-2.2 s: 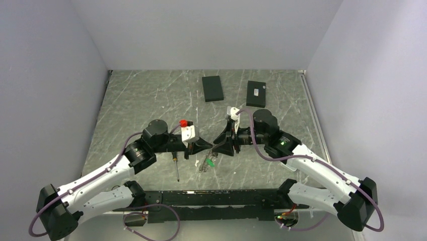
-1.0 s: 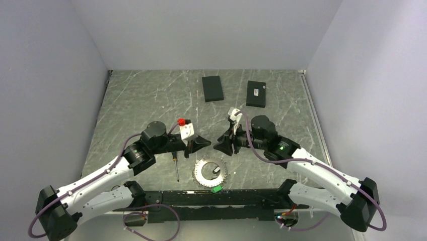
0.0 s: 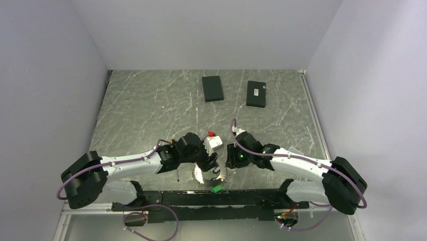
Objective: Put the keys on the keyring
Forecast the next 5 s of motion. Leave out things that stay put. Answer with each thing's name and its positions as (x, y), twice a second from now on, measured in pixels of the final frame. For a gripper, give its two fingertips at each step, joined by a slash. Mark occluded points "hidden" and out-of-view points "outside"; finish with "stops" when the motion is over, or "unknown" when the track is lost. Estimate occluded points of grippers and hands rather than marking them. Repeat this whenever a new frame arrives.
large metal keyring disc: (210, 172) (212, 173) (215, 175) (216, 172) (220, 161) (221, 155) (218, 155) (216, 159) (217, 163) (222, 166) (220, 168)
key with green tag: (217, 189) (220, 189) (225, 189) (227, 186) (232, 174) hidden hidden hidden (213, 151) (214, 156) hidden
key with black tag: (216, 172) (217, 172) (219, 173) (219, 167) hidden (213, 146) (215, 147) (215, 150) (213, 156) (213, 161) (213, 160)
robot's left gripper: (214, 156)/(218, 165) (213, 158)/(217, 166) (213, 159)/(217, 167) (214, 158)/(217, 166) (210, 151)/(214, 159) (203, 142)/(208, 150) (203, 143)/(208, 152) (207, 148)/(209, 156) (210, 149)/(212, 156) stops
robot's right gripper: (226, 165)/(232, 163) (223, 166)/(228, 165) (225, 162)/(226, 162) (225, 152)/(225, 152) (226, 148)/(227, 147) (223, 136)/(224, 136) (221, 144)/(221, 144) (217, 148)/(217, 147) (215, 151)/(215, 150) stops

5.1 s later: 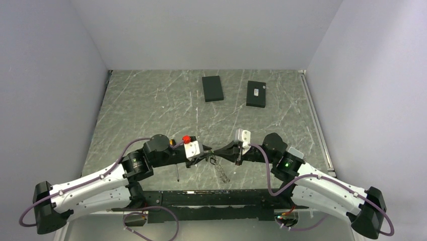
large metal keyring disc: (220, 168) (218, 164) (214, 166) (212, 166) (212, 162) (218, 159) (223, 152) (222, 142) (216, 138) (210, 140) (206, 143)
key with green tag: hidden (216, 146) hidden hidden hidden hidden (218, 145) hidden hidden (193, 131) (196, 135)
key with black tag: (213, 160) (213, 160) (199, 168) (182, 178) stops
key with black tag: hidden hidden hidden hidden (211, 146) (213, 146) (213, 142) (209, 133) (201, 130) (195, 134) (193, 136)
robot's left gripper: (211, 149)/(212, 153) (213, 150)/(214, 154) (214, 153)/(214, 153) (213, 153)/(213, 153) (196, 140)/(205, 155) (188, 151)/(197, 155) (203, 143)/(207, 151) (197, 137)/(199, 143) (197, 138)/(199, 145) (194, 134)/(197, 143) (192, 133)/(194, 141)
robot's right gripper: (213, 153)/(213, 152) (214, 152)/(214, 152) (214, 152)/(214, 151) (213, 152)/(213, 152) (214, 149)/(215, 148) (217, 148)/(217, 148) (227, 134)/(227, 134) (225, 126)/(224, 126) (215, 123)/(215, 123) (211, 124)/(211, 124) (200, 128)/(200, 128)

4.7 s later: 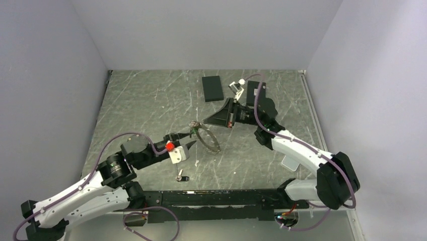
large metal keyring disc: (207, 138) (205, 149) (198, 152) (205, 154) stops
key with green tag: (193, 131) (199, 139) (198, 144) (199, 135) (199, 134) (199, 134) (199, 134) (199, 134) hidden hidden hidden
key with black tag: (191, 132) (195, 140) (199, 157) (200, 144) (200, 143) (200, 143) (200, 143) (200, 144) hidden hidden hidden
robot's left gripper: (194, 133)/(196, 140) (191, 133)/(191, 140) (194, 133)/(194, 140) (193, 139)/(194, 147) (193, 147)/(194, 158) (190, 148)/(192, 160) (180, 136)/(185, 147) (175, 132)/(181, 142) stops
robot's right gripper: (204, 120)/(204, 120) (200, 132)/(200, 132) (197, 130)/(197, 130) (203, 125)/(203, 125) (220, 145)/(230, 145) (211, 157)/(218, 154) (209, 162)/(215, 159) (208, 155)/(213, 152) (196, 164)/(202, 160) (195, 166)/(199, 162) (196, 166)/(199, 164)

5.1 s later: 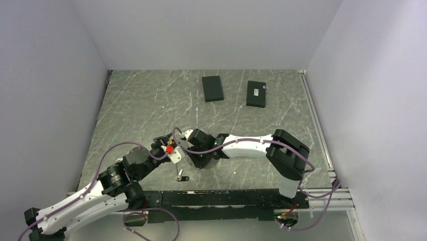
large metal keyring disc: (203, 154) (203, 154) (203, 154) (204, 152) (207, 150) (208, 156) (210, 152) (212, 151) (212, 151) (212, 157) (212, 160)
key with green tag: hidden (199, 134) (198, 134) (199, 136) (202, 147) (205, 172) (208, 167) (208, 164) hidden hidden hidden
robot's left gripper: (173, 133)/(179, 142) (172, 133)/(178, 141) (172, 133)/(178, 141) (173, 133)/(178, 141) (179, 136)/(184, 146) (199, 139)/(204, 154) (204, 137)/(208, 146) (203, 145)/(204, 148) (202, 137)/(207, 147) (200, 133)/(202, 138) (207, 138)/(210, 150)
robot's right gripper: (196, 166)/(199, 163) (192, 170)/(196, 167) (194, 169)/(199, 165) (199, 164)/(199, 163) (210, 144)/(210, 144) (211, 143)/(211, 142) (211, 140)/(211, 140) (214, 144)/(215, 143) (214, 143)/(214, 142) (212, 151)/(213, 151) (214, 153)/(214, 153)

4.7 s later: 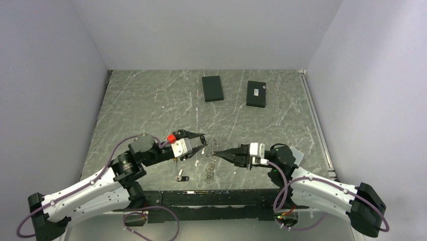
large metal keyring disc: (211, 160) (212, 160) (214, 160) (217, 161) (219, 161) (222, 160) (221, 161) (215, 164) (209, 169) (207, 174) (207, 174)
key with green tag: hidden hidden hidden hidden hidden (232, 176) (233, 179) (228, 182) (210, 174) (192, 163) (191, 163)
robot's left gripper: (204, 135)/(207, 144) (209, 142)/(211, 154) (213, 149)/(214, 154) (213, 149)/(213, 154) (213, 150)/(213, 154) (213, 150)/(213, 155) (212, 153)/(212, 154) (210, 154)/(210, 154) (209, 153)/(209, 153) (203, 139)/(207, 150) (185, 125)/(197, 139)
robot's right gripper: (213, 153)/(213, 153) (214, 153)/(214, 152) (214, 153)/(214, 152) (215, 152)/(215, 152) (214, 153)/(214, 152) (213, 153)/(213, 152) (210, 153)/(210, 152) (209, 153)/(209, 152) (208, 161)/(208, 148) (211, 143)/(216, 135) (221, 163)/(230, 162)

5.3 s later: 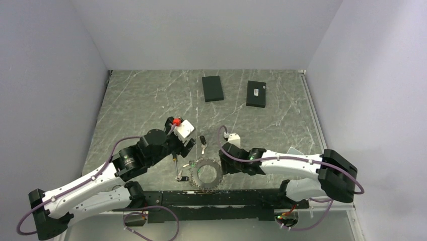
large metal keyring disc: (207, 174) (207, 174) (207, 174) (207, 174) (204, 171) (206, 156) (206, 156) (206, 156) (205, 156) (203, 156) (202, 155)
key with green tag: (191, 163) (191, 163) (191, 163) (191, 163) (199, 169) (191, 164) (191, 164) (191, 164) (191, 164) stops
robot's right gripper: (222, 168)/(231, 166) (225, 166)/(229, 165) (226, 184)/(230, 182) (221, 182)/(224, 179) (219, 173)/(220, 173) (218, 151)/(226, 148) (219, 160)/(225, 157) (218, 166)/(222, 163) (217, 168)/(221, 165) (216, 168)/(218, 166) (215, 165)/(220, 161)

